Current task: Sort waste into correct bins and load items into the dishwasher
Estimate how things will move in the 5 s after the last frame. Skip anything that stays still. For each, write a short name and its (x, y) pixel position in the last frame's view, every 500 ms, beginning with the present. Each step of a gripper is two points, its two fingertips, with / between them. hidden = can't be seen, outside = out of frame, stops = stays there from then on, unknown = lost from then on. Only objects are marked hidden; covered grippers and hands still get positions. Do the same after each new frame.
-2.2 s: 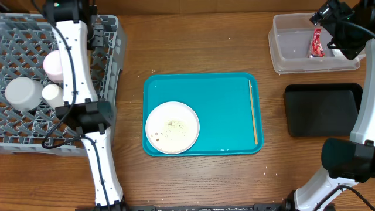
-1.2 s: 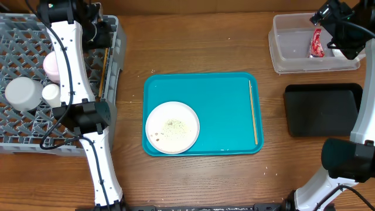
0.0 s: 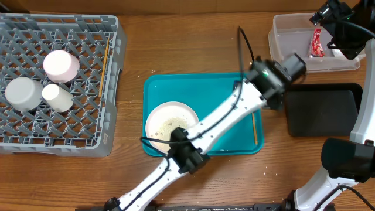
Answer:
wooden chopstick: (253, 113) (253, 113) (253, 113) (252, 113) (245, 110) hidden hidden (96, 63) (99, 74) (101, 81) (101, 80)
left gripper: (239, 96)/(264, 105) (239, 97)/(262, 104) (240, 98)/(260, 102) (243, 98)/(254, 99) (242, 95)/(248, 95) (202, 69)/(208, 70) (144, 39)/(150, 40) (102, 46)/(111, 46) (88, 50)/(98, 49) (92, 54)/(103, 53) (97, 60)/(106, 59)

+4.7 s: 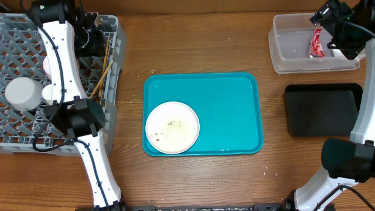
wooden chopstick: (104, 67) (104, 67) (104, 67) (104, 67) (103, 66) (103, 65) (103, 63) (103, 61) stops
wooden chopstick: (101, 81) (101, 80) (101, 80) (102, 78) (101, 76) (101, 76) (101, 73) (99, 72) (97, 72) (96, 72) (102, 67)
left gripper: (94, 56)/(104, 55) (99, 63)/(108, 61) (104, 68)/(110, 66) (105, 72)/(112, 71) (104, 70)/(112, 70) (104, 69)/(111, 68) (102, 66)/(110, 66) (101, 61)/(108, 61) (97, 55)/(102, 55) (93, 48)/(98, 47) (92, 39)/(98, 38)

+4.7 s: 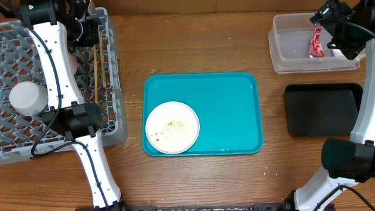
wooden chopstick: (96, 72) (103, 66) (102, 72) (105, 87) stops
left gripper: (92, 45)/(97, 44) (92, 38)/(97, 36) (90, 41)/(97, 39) (103, 40)/(114, 40) (116, 45)/(126, 50) (116, 57)/(124, 60) (113, 62)/(122, 64) (113, 62)/(121, 63) (112, 64)/(120, 63) (112, 66)/(120, 65) (112, 69)/(120, 66)

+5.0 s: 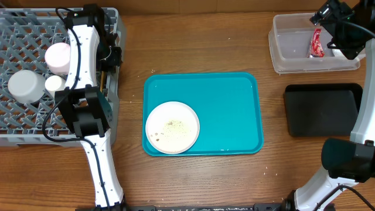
white plate: (172, 128) (172, 128) (172, 128) (172, 128) (172, 128) (172, 128) (172, 128) (172, 128) (172, 128) (174, 127) (191, 124)
rice and food scraps: (173, 129) (173, 129) (173, 129) (173, 129) (173, 129) (173, 129) (173, 129) (173, 129) (173, 129) (176, 130) (193, 127)
left gripper: (112, 69)/(120, 66) (112, 69)/(120, 66) (116, 68)/(125, 69) (132, 41)/(137, 58) (141, 13)/(157, 32) (206, 44)/(200, 68) (108, 18)/(110, 40) (86, 22)/(93, 40) stops
right gripper: (312, 21)/(329, 46) (312, 21)/(329, 46) (312, 21)/(329, 46) (312, 21)/(329, 46) (312, 21)/(329, 46) (312, 21)/(329, 46) (311, 18)/(327, 45) (232, 57)/(261, 72) (195, 109)/(214, 116) (195, 122)/(211, 131) (216, 113)/(235, 122)

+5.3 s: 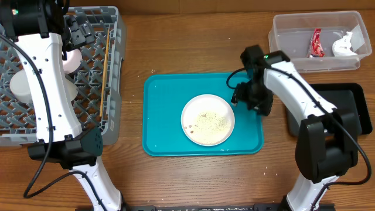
white plate: (207, 120) (207, 120) (208, 120) (206, 121) (204, 122) (206, 121) (215, 115) (236, 105) (269, 96) (298, 98) (327, 100)
rice and food scraps: (209, 124) (209, 124) (209, 124) (208, 125) (206, 125) (208, 124) (216, 119) (237, 109) (270, 100) (297, 108) (323, 115)
right gripper: (234, 103)/(258, 111) (180, 120)/(190, 116) (179, 126)/(186, 136) (179, 126)/(185, 139) (180, 126)/(184, 140) (183, 123)/(186, 136) (191, 116)/(192, 125) (213, 104)/(212, 111) (248, 90)/(248, 97) (292, 87)/(295, 93) (335, 84)/(341, 90)

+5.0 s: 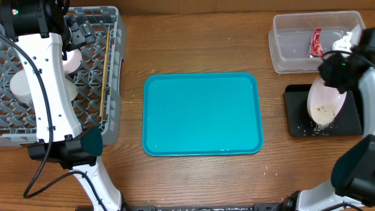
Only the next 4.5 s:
white plate: (327, 100) (336, 93) (346, 87) (346, 84) (347, 81) (296, 73) (213, 95) (184, 116) stops
right gripper: (335, 84)/(341, 90) (350, 74)/(355, 81) (367, 67)/(370, 74) (367, 64)/(371, 72) (369, 63)/(373, 70) (306, 54)/(311, 60) (206, 82)/(207, 94) (155, 125)/(167, 122) (204, 86)/(221, 93) (311, 45)/(328, 69)

